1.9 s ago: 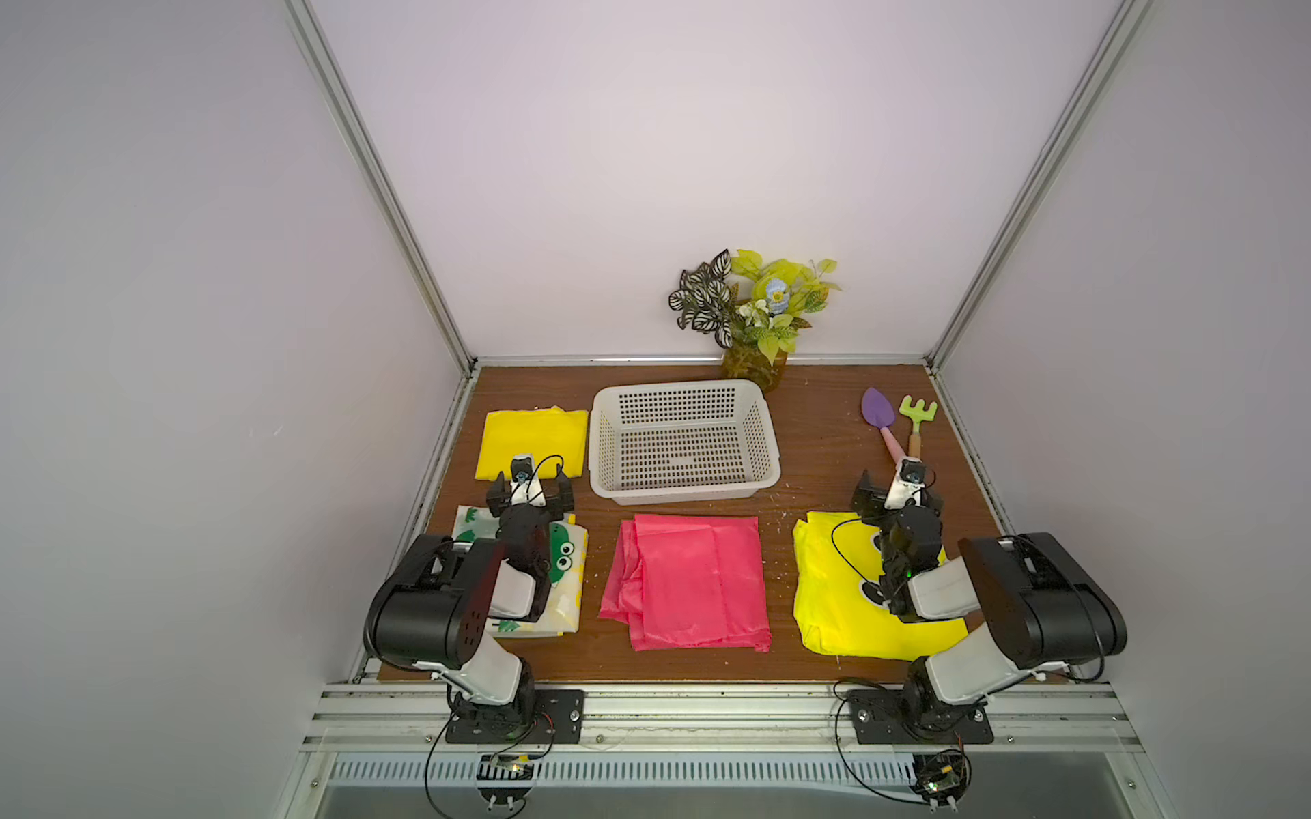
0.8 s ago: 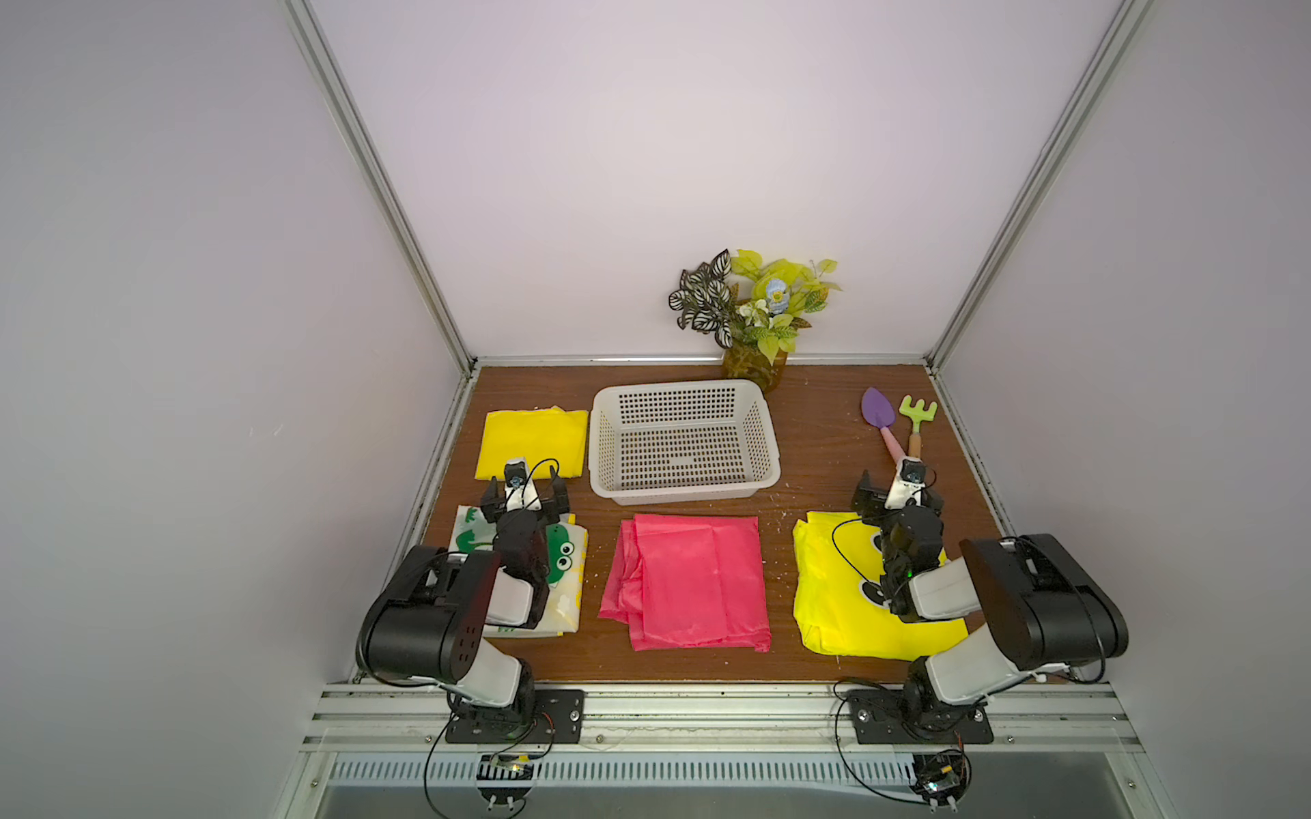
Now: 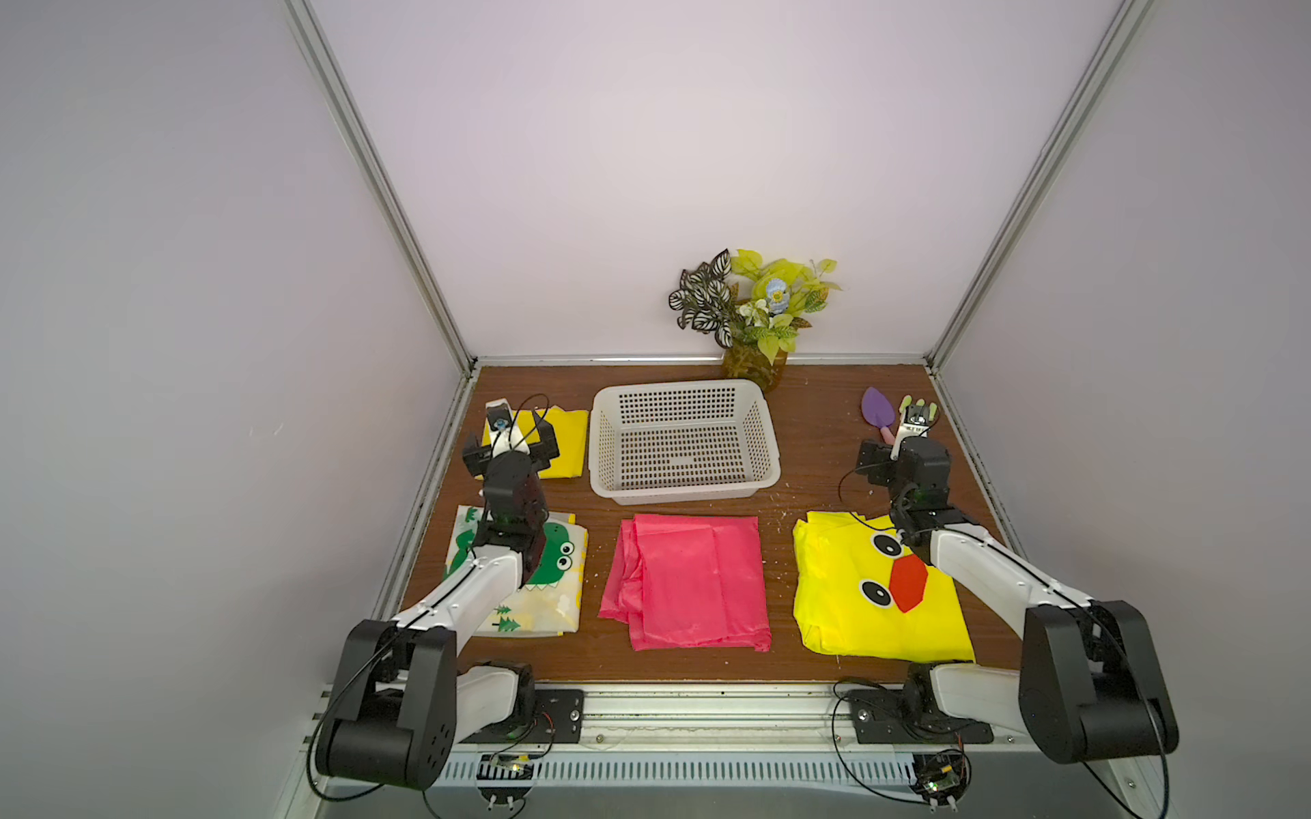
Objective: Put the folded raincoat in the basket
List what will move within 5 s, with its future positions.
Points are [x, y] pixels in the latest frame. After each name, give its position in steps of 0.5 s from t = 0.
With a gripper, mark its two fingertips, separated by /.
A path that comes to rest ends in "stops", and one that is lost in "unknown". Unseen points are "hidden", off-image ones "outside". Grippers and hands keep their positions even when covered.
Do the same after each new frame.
folded pink raincoat: [690, 581] [690, 581] [690, 581] [690, 581] [690, 581] [690, 581] [693, 581] [701, 590] [705, 585] [705, 569] [705, 559]
robot's left gripper: [477, 429]/[533, 414] [491, 440]/[543, 416] [549, 490]/[594, 466] [592, 527]/[637, 507] [611, 557]/[659, 546] [609, 589]/[655, 580] [622, 577]/[667, 569] [656, 589]/[670, 589] [668, 579]/[669, 579] [669, 562]/[670, 562] [667, 553]/[668, 553]
robot's right gripper: [868, 440]/[921, 448] [843, 455]/[886, 463] [814, 491]/[844, 500] [774, 512]/[805, 523] [743, 558]/[775, 569] [734, 571]/[770, 582] [729, 572]/[762, 582] [733, 583]/[748, 586] [744, 578]/[745, 578] [736, 559]/[737, 559] [736, 548]/[737, 548]

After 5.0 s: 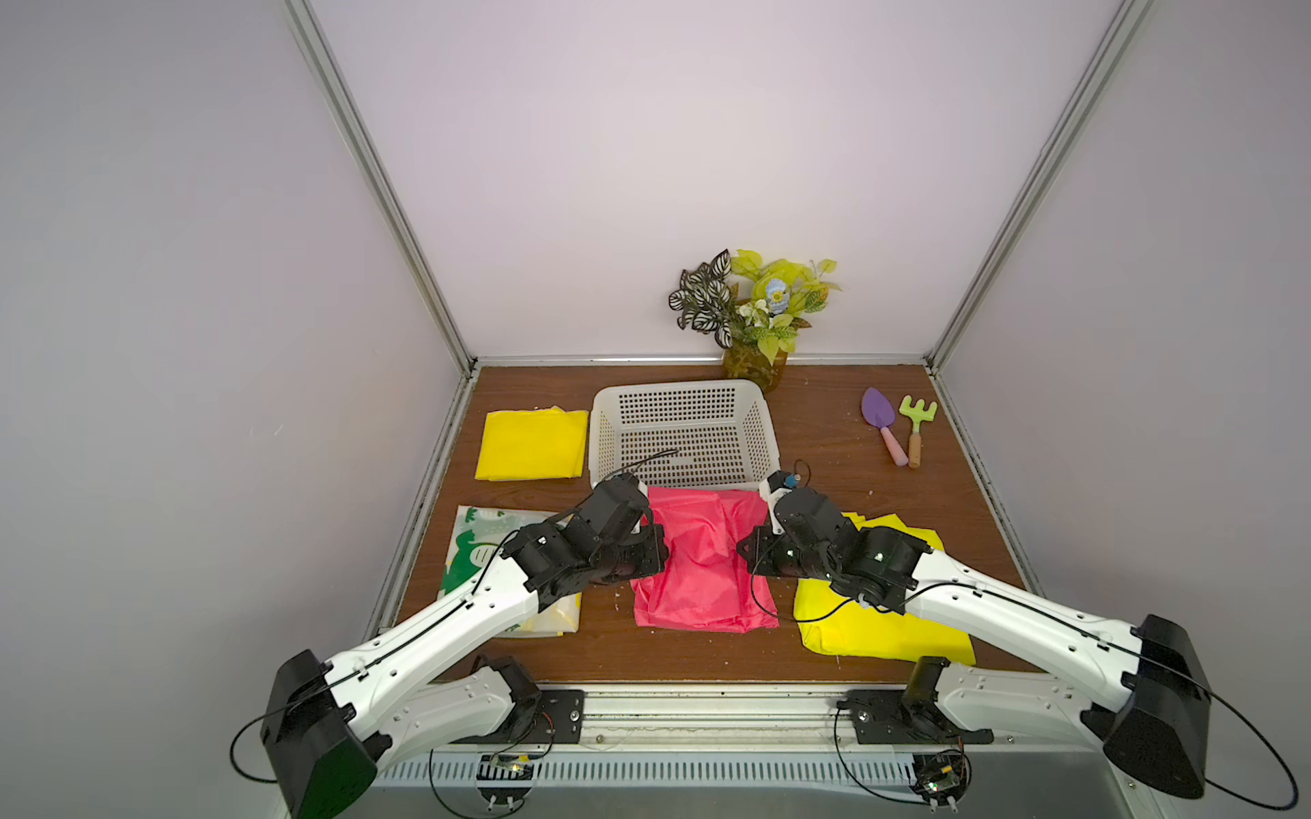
folded pink raincoat: [705, 559] [707, 526] [709, 492] [712, 465] [709, 438] [697, 427] [693, 433] [684, 441] stops
robot's left gripper: [667, 553]/[668, 553] [674, 520]/[675, 520] [686, 487]/[687, 487] [687, 460]/[688, 460] [681, 430]/[682, 430] [663, 424]/[664, 423] [656, 430]/[657, 430] [647, 434]/[651, 432] [638, 422]/[667, 408] [647, 410]/[675, 395] [661, 443]/[687, 428]
robot's right gripper: [736, 548]/[737, 548] [727, 511]/[728, 511] [730, 484]/[732, 484] [731, 452]/[732, 452] [721, 421]/[722, 421] [708, 411]/[709, 412] [713, 418]/[714, 419] [712, 430]/[713, 430] [705, 428]/[722, 431] [711, 403]/[727, 406] [698, 446]/[709, 449]

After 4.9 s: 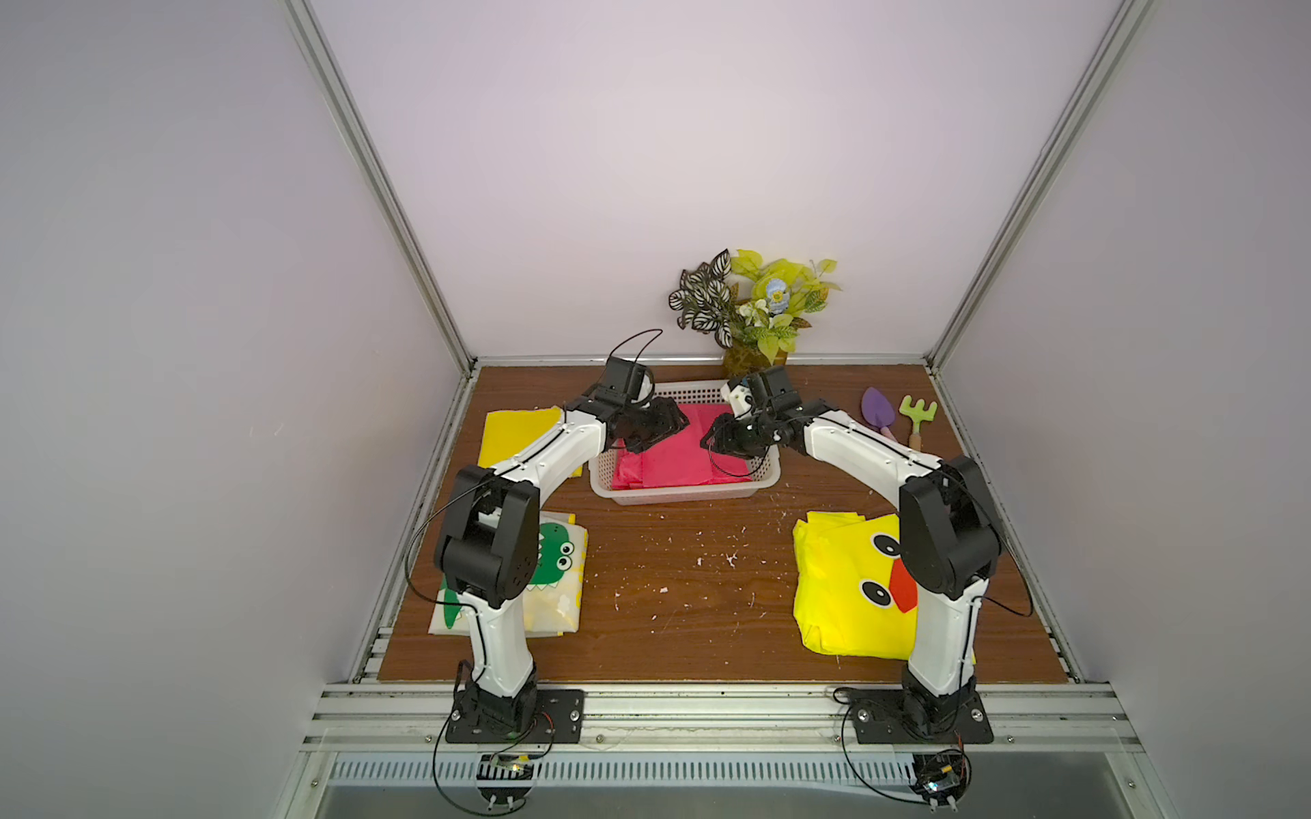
folded yellow duck raincoat: [877, 590] [877, 590] [877, 590] [877, 590] [877, 590] [877, 590] [864, 591] [847, 592] [837, 592] [803, 585] [761, 583]
robot's left gripper: [661, 434]/[687, 420] [662, 438]/[690, 424] [629, 369]/[678, 364] [556, 427]/[611, 421] [576, 470]/[626, 461] [585, 489]/[632, 477] [596, 535]/[640, 522] [615, 543]/[661, 534] [636, 550]/[681, 544] [640, 554]/[685, 548] [634, 572]/[679, 564]
robot's right gripper: [701, 441]/[713, 444] [696, 455]/[708, 458] [691, 425]/[710, 427] [726, 437]/[747, 437] [773, 529]/[798, 534] [792, 571]/[826, 579] [783, 594]/[813, 601] [736, 578]/[762, 581] [794, 583]/[811, 588] [760, 583]/[775, 586] [708, 591]/[723, 592]

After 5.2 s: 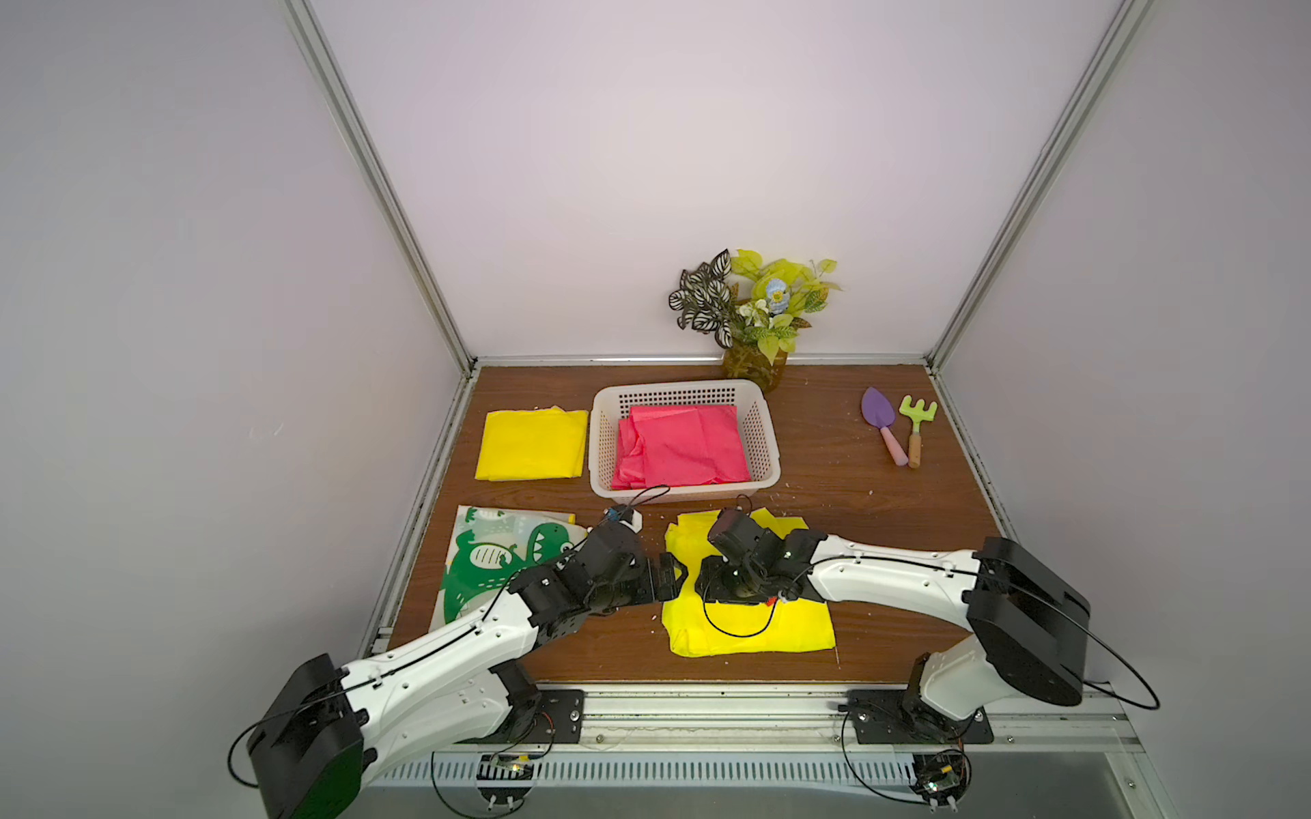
folded yellow duck raincoat: [746, 586] [748, 586] [749, 584] [752, 584] [752, 583] [753, 581] [751, 581] [743, 581] [733, 567] [728, 540] [719, 512]
robot's left gripper: [640, 578]/[685, 571] [663, 581]/[704, 576] [673, 590]/[714, 588] [680, 588]/[713, 587] [694, 584]/[711, 584] [709, 574]/[711, 574] [707, 573]/[708, 573] [703, 572]/[705, 572] [697, 553]/[698, 554] [695, 533]/[697, 533] [682, 510]/[683, 510]
robot's right gripper: [696, 587]/[718, 589] [795, 547]/[823, 558] [802, 574]/[829, 585] [797, 574]/[817, 581] [806, 583]/[810, 585] [809, 584]/[810, 584] [805, 577]/[806, 578] [795, 577]/[795, 577] [778, 556]/[779, 557] [774, 536]/[774, 536] [760, 502]/[761, 502]

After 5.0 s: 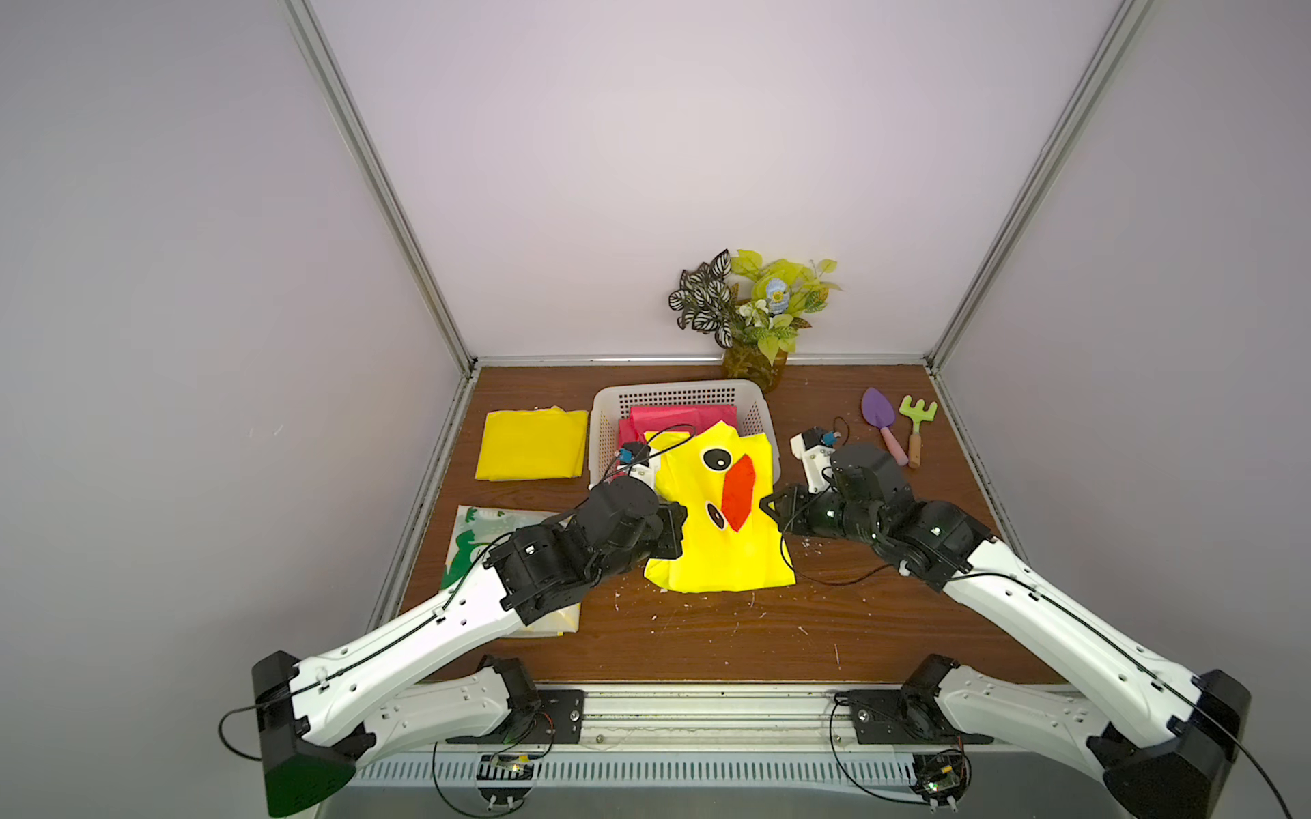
folded yellow duck raincoat: [719, 512] [703, 465] [692, 432] stops
robot's left gripper: [682, 510]/[683, 510] [670, 467]/[672, 467] [655, 435]/[657, 435] [657, 433]/[658, 433] [639, 431]/[641, 430] [624, 437]/[651, 427] [641, 379]/[669, 367] [657, 424]/[686, 413] [570, 397]/[619, 385] [492, 464]/[551, 437] [466, 477]/[523, 445]
robot's right gripper: [760, 502]/[761, 502] [738, 453]/[739, 453] [726, 411]/[727, 412] [731, 415]/[731, 415] [731, 420]/[732, 420] [730, 426]/[735, 427] [724, 390]/[736, 393] [713, 421]/[729, 425] [711, 398]/[729, 401] [620, 494]/[646, 490] [588, 527]/[618, 527]

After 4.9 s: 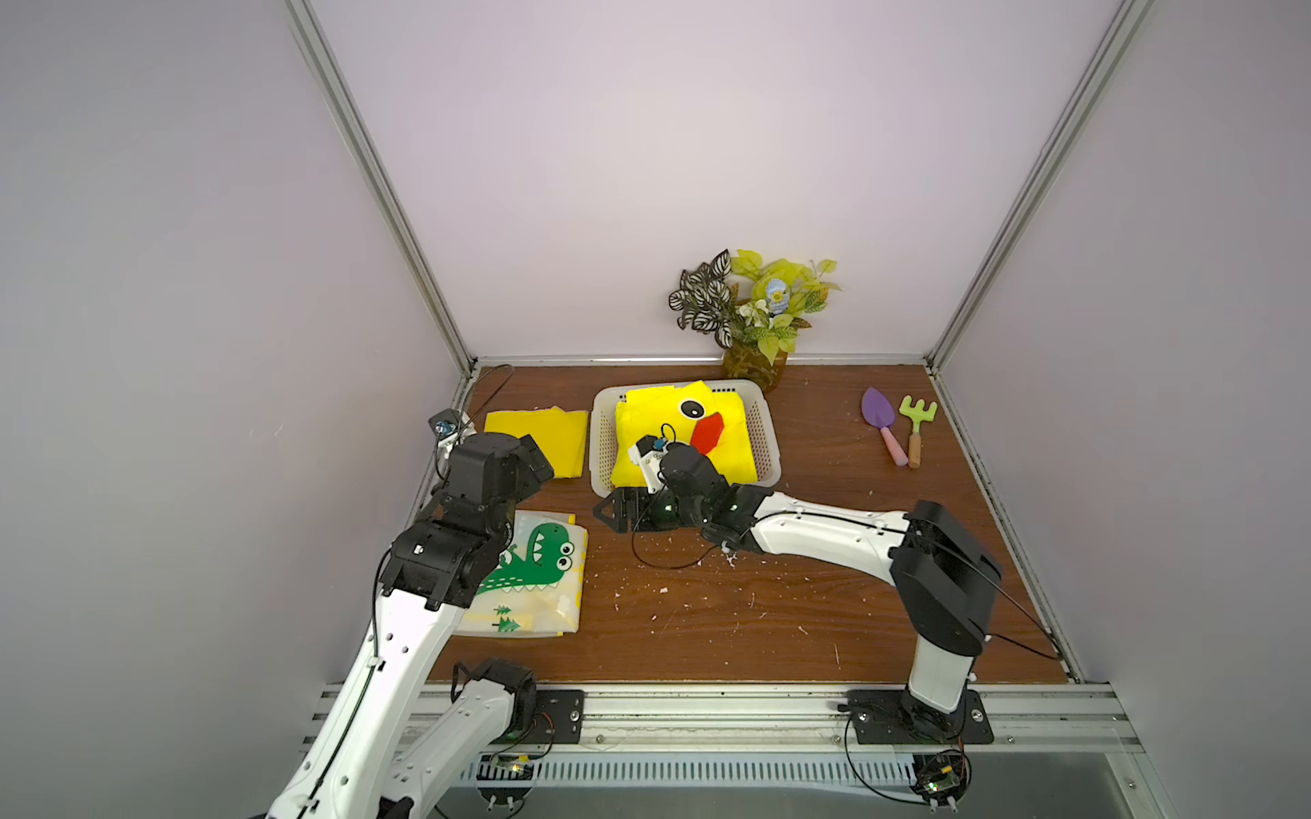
folded green dinosaur raincoat: [512, 573] [512, 573] [512, 573] [512, 573] [525, 576] [552, 582] [600, 582] [636, 579] [656, 580] stops
robot's left gripper: [469, 475]/[527, 443] [484, 491]/[540, 462] [485, 507]/[542, 479] [482, 510]/[540, 483] [486, 527]/[543, 501] [519, 523]/[571, 498] [550, 534]/[598, 511] [568, 551]/[610, 534] [589, 580]/[623, 571] [592, 589]/[619, 581] [590, 575]/[635, 564]
robot's right gripper: [593, 513]/[621, 512] [562, 554]/[592, 554] [556, 568]/[586, 570] [562, 574]/[582, 576] [576, 575]/[579, 576] [604, 580]/[607, 580] [662, 578]/[665, 578] [696, 575]/[698, 574] [717, 583]/[719, 582] [723, 585]/[725, 584] [714, 584]/[734, 578]

